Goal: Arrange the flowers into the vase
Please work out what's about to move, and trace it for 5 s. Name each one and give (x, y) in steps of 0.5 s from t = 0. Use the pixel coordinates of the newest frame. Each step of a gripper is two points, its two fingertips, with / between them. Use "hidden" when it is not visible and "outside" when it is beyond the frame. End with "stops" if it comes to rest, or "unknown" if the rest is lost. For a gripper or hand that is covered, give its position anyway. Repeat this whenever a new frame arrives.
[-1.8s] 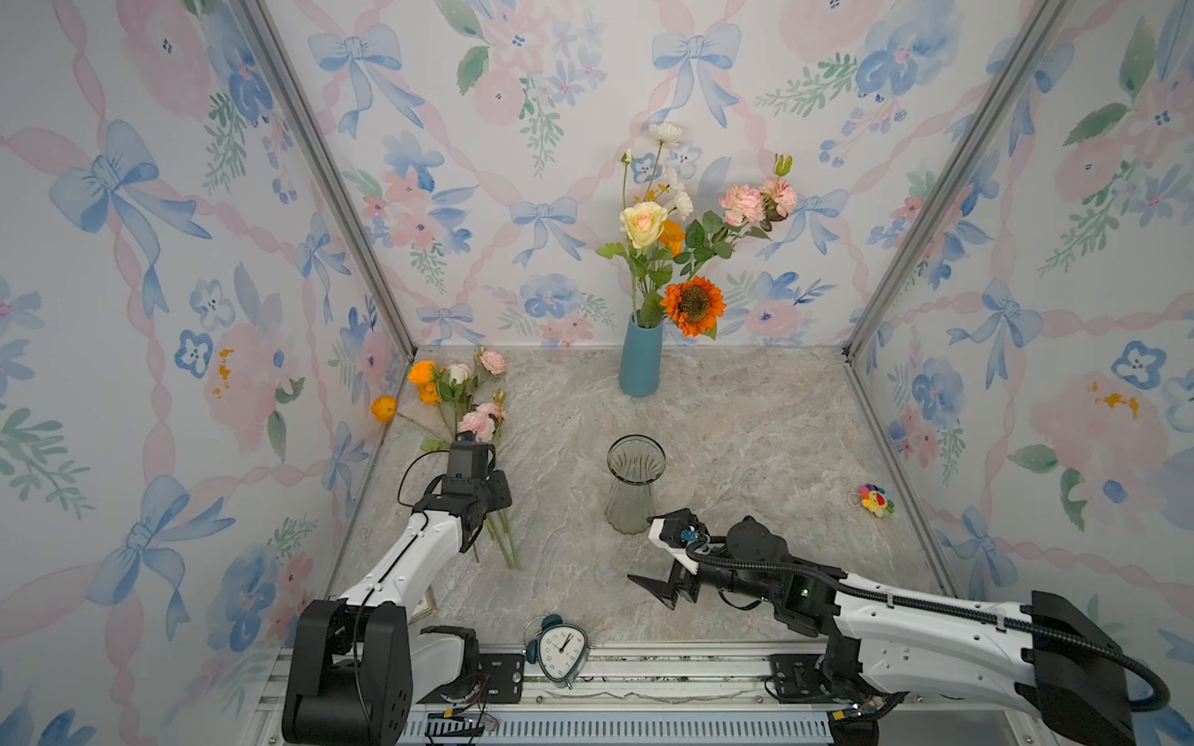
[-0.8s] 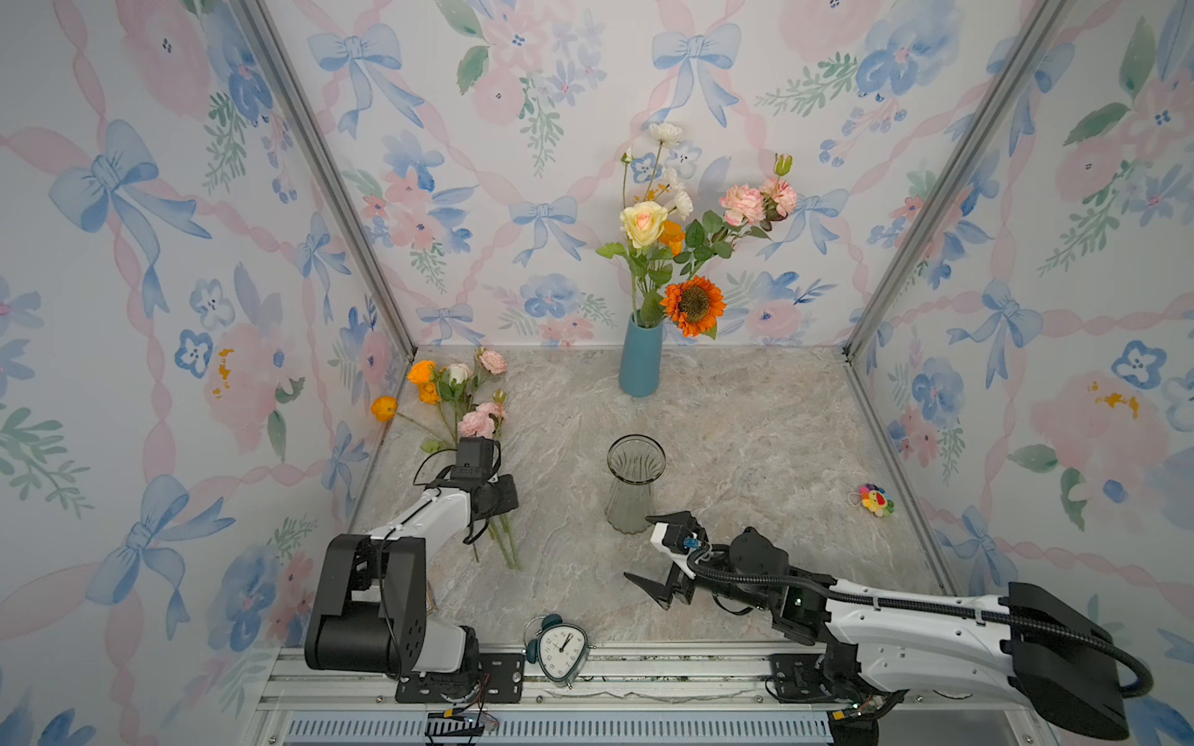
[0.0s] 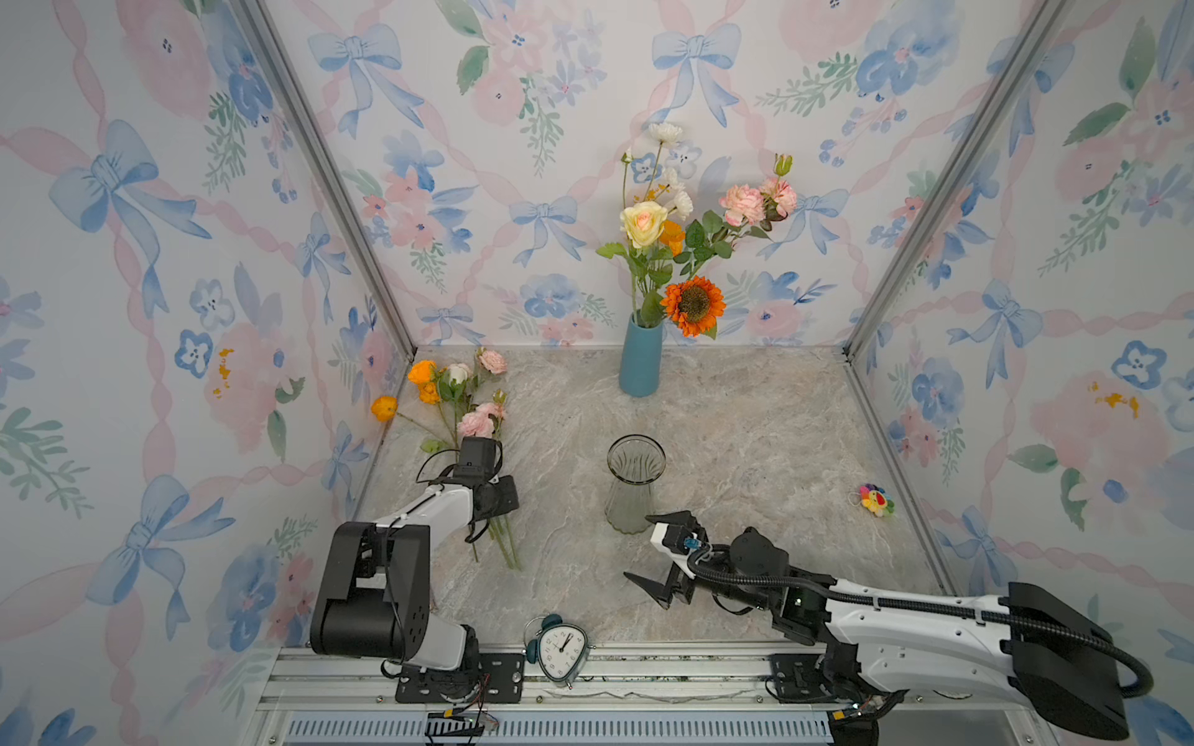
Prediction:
pink carnation stem: (489, 463) (496, 455) (533, 368) (600, 311) (643, 323) (647, 355) (646, 378) (657, 400) (664, 417) (657, 407) (657, 407)
robot's left gripper: (498, 502)/(506, 500) (503, 490)/(505, 490) (514, 444)/(516, 443) (608, 377)/(610, 378) (641, 382)/(642, 383) (634, 421)/(636, 422) (634, 437)/(636, 438) (638, 441)/(643, 444) (625, 440)/(637, 448) (521, 421)/(542, 421) (463, 456)/(479, 450)
robot's right gripper: (625, 574)/(646, 520) (625, 574)/(646, 520) (639, 554)/(665, 504) (642, 549)/(668, 501) (644, 546)/(671, 498) (645, 544)/(672, 497) (645, 544)/(672, 497) (645, 544)/(672, 497) (644, 544)/(671, 498) (642, 551)/(666, 502) (631, 572)/(648, 518)

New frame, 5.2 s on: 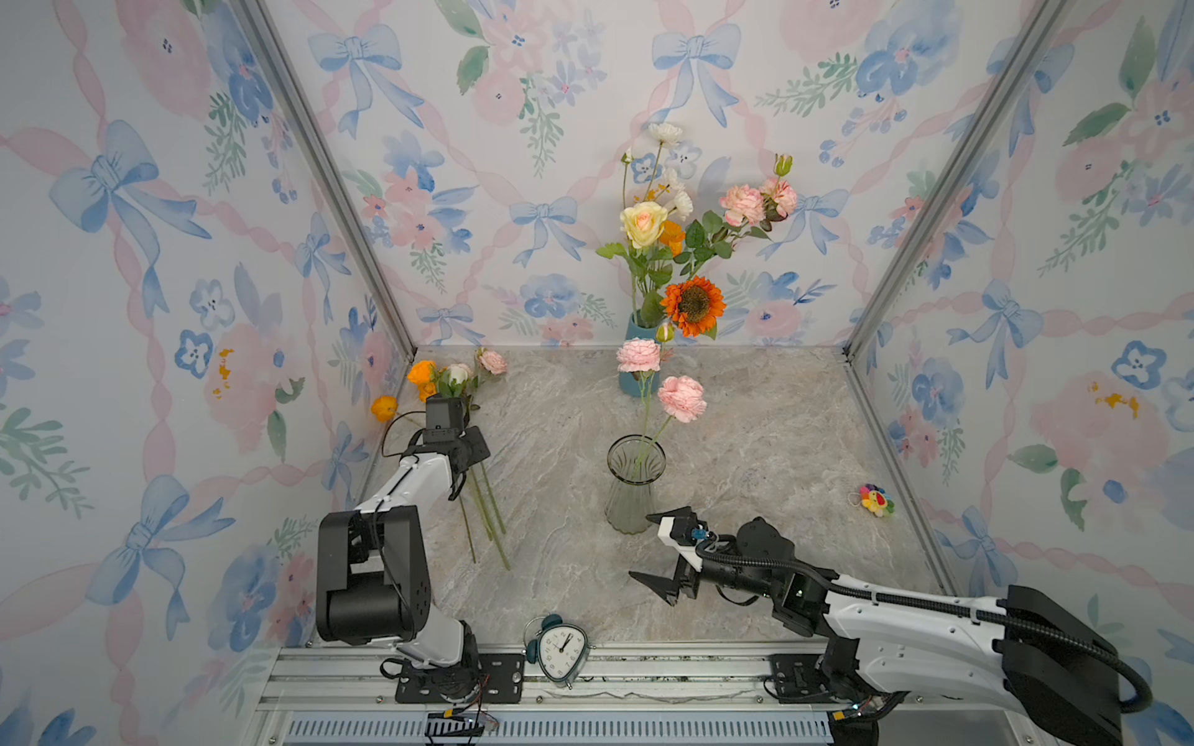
orange rose: (444, 425) (444, 425) (449, 422) (460, 398) (469, 359) (483, 343) (485, 336) (481, 326) (483, 324) (501, 336) (512, 337)
orange poppy stem: (437, 444) (437, 444) (440, 440) (460, 416) (493, 376) (498, 362) (505, 356) (517, 365) (517, 363) (543, 381) (550, 386)
robot's left gripper: (461, 451)/(473, 445) (470, 447)/(480, 442) (480, 445)/(481, 445) (483, 410)/(484, 409) (490, 390)/(491, 390) (499, 384)/(501, 383) (506, 407)/(508, 407) (501, 401)/(502, 401) (505, 404)/(506, 405) (522, 428)/(523, 428) (530, 436)/(530, 436)
robot's right gripper: (630, 574)/(646, 520) (630, 576)/(646, 522) (629, 574)/(644, 521) (628, 574)/(644, 521) (629, 573)/(645, 520) (629, 572)/(645, 520) (628, 562)/(648, 508) (569, 496)/(602, 447) (509, 471)/(544, 426) (493, 446)/(527, 405) (496, 408)/(516, 388)

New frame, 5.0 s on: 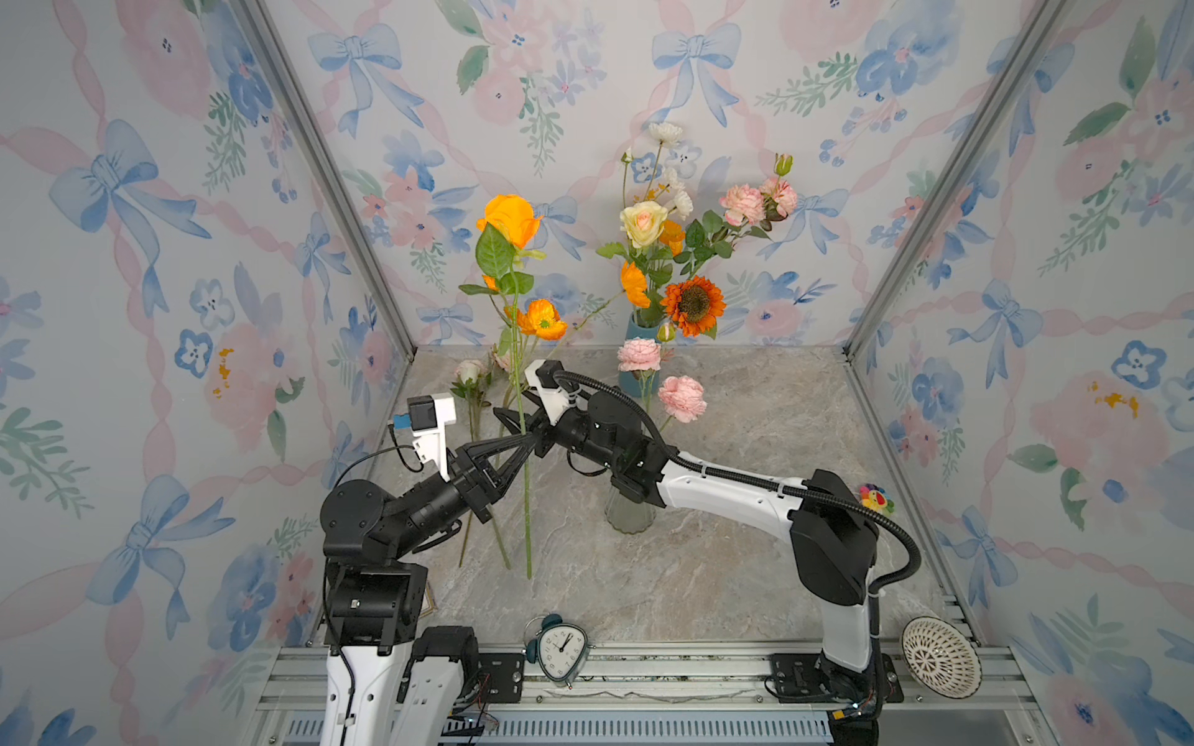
orange rose: (513, 338) (498, 330) (451, 265) (443, 278) (436, 288) (476, 284) (525, 286) (556, 308) (635, 364) (602, 404) (567, 405)
orange poppy stem: (550, 386) (543, 384) (537, 369) (527, 417) (519, 459) stops
robot's left gripper: (530, 436)/(531, 437) (519, 418)/(521, 419) (489, 372)/(490, 373) (470, 384)/(472, 384) (474, 389)/(476, 390) (464, 376)/(466, 376) (583, 399)/(585, 400) (613, 395)/(614, 396) (645, 440)/(647, 442) (637, 445)/(647, 453) (611, 434)/(633, 446)
robot's right gripper: (494, 410)/(517, 387) (503, 405)/(504, 403) (505, 425)/(506, 423) (497, 443)/(502, 440) (508, 465)/(529, 451) (562, 478)/(588, 428) (669, 523)/(695, 477) stops

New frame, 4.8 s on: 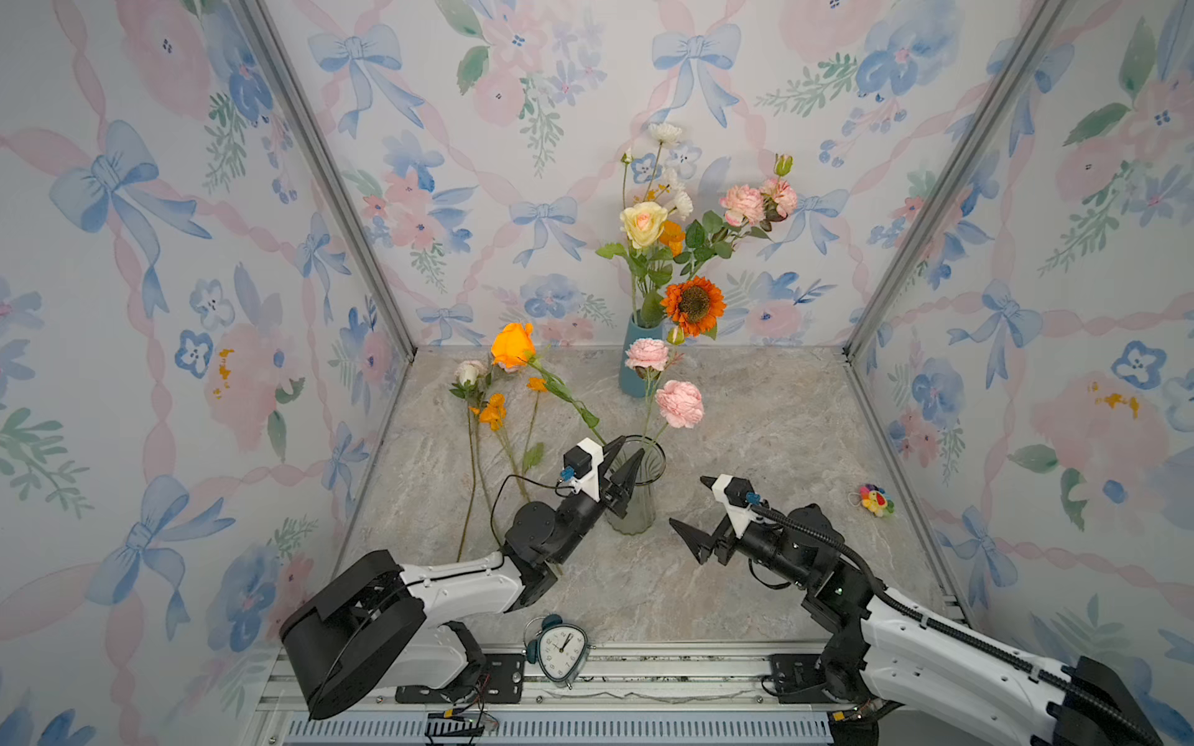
orange poppy stem: (519, 459) (519, 459) (519, 459) (521, 458) (533, 456) (529, 447) (495, 438) (486, 452) (498, 473) stops
robot's left gripper: (625, 439)/(643, 451) (568, 423)/(599, 432) (516, 486)/(535, 479) (523, 498)/(536, 493) (524, 496)/(531, 493) (528, 495)/(529, 494) (488, 460)/(489, 459) (493, 489)/(495, 488) (510, 514)/(511, 513) (510, 518)/(525, 512) (510, 528)/(521, 524)
robot's right gripper: (671, 519)/(701, 479) (670, 526)/(698, 483) (641, 564)/(662, 512) (636, 567)/(655, 514) (636, 566)/(656, 513) (636, 564)/(656, 512) (640, 554)/(662, 503) stops

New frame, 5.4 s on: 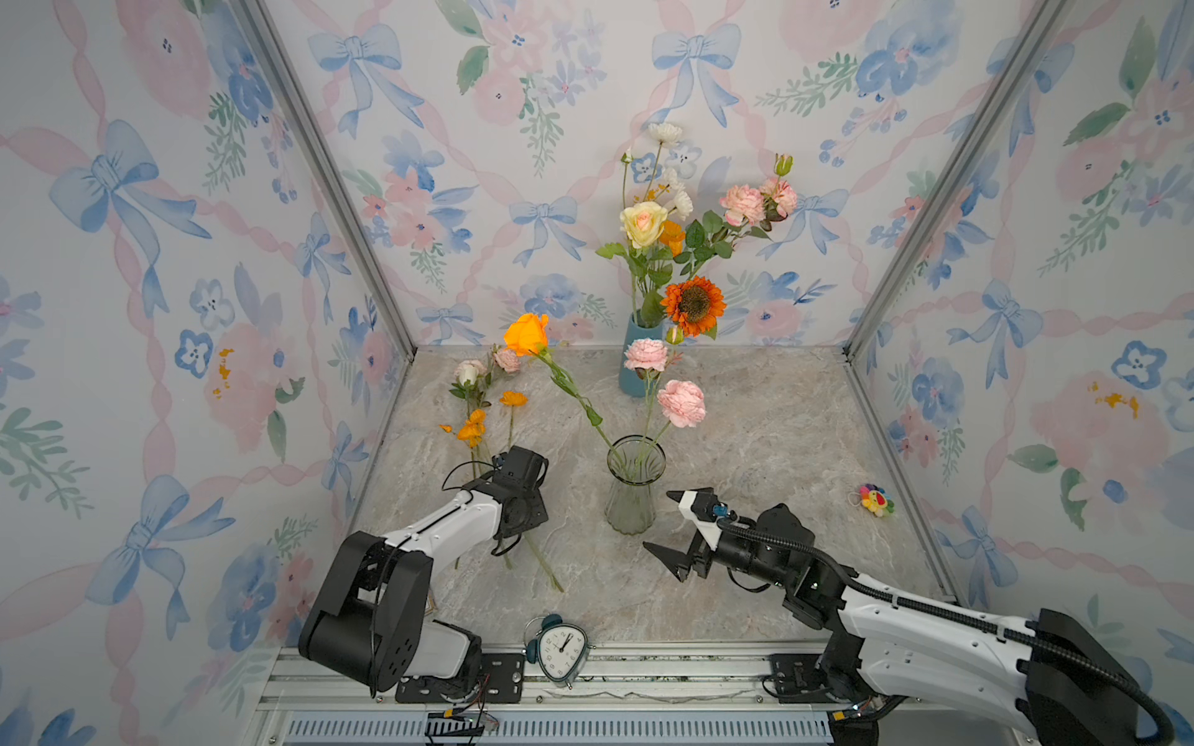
orange poppy stem: (500, 476) (500, 476) (500, 476) (500, 476) (510, 474) (501, 456) (448, 375) (403, 269) (558, 265) (737, 363) (728, 398)
robot's left gripper: (519, 520)/(530, 516) (517, 516)/(526, 512) (512, 529)/(522, 524) (514, 531)/(524, 526) (513, 527)/(522, 523) (512, 521)/(513, 520) (473, 461)/(475, 460) (453, 384)/(455, 383) (616, 375)/(618, 377) (666, 413)/(667, 415) (657, 445)/(658, 446)
robot's right gripper: (644, 542)/(668, 494) (650, 534)/(674, 489) (651, 535)/(675, 490) (652, 534)/(675, 490) (651, 535)/(675, 490) (654, 531)/(678, 487) (662, 523)/(688, 481) (677, 513)/(704, 473) stops

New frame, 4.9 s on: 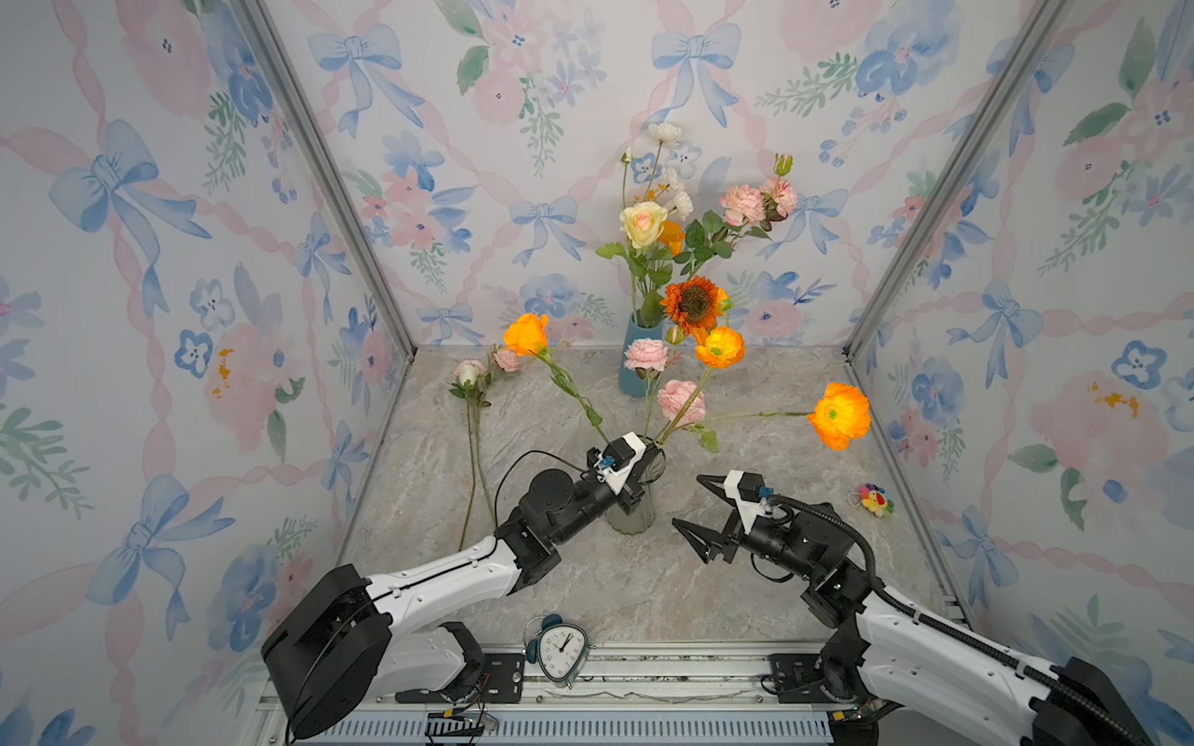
orange poppy stem: (729, 399) (721, 422) (716, 461) stops
pink rose spray with leaves: (485, 438) (485, 438) (485, 438) (485, 438) (485, 438) (485, 438) (485, 438) (485, 438) (484, 427) (477, 361) (467, 239)
white rose: (468, 451) (468, 451) (468, 451) (468, 451) (468, 451) (468, 451) (468, 451) (468, 451) (467, 441) (455, 412) (432, 380)
robot's left gripper: (657, 445)/(659, 447) (648, 450)/(655, 457) (622, 437)/(637, 449) (508, 441)/(528, 439) (480, 495)/(493, 490) (478, 475)/(490, 470) (477, 469)/(488, 465) (474, 471)/(485, 467) (480, 470)/(482, 469) (456, 415)/(458, 414) (458, 386)/(460, 386)
robot's right gripper: (674, 520)/(698, 479) (673, 520)/(698, 479) (673, 522)/(697, 481) (663, 533)/(684, 489) (658, 541)/(677, 494) (658, 542)/(677, 495) (657, 543)/(676, 496) (656, 543)/(676, 496) (656, 543)/(676, 497) (661, 532)/(682, 488) (672, 517)/(695, 477)

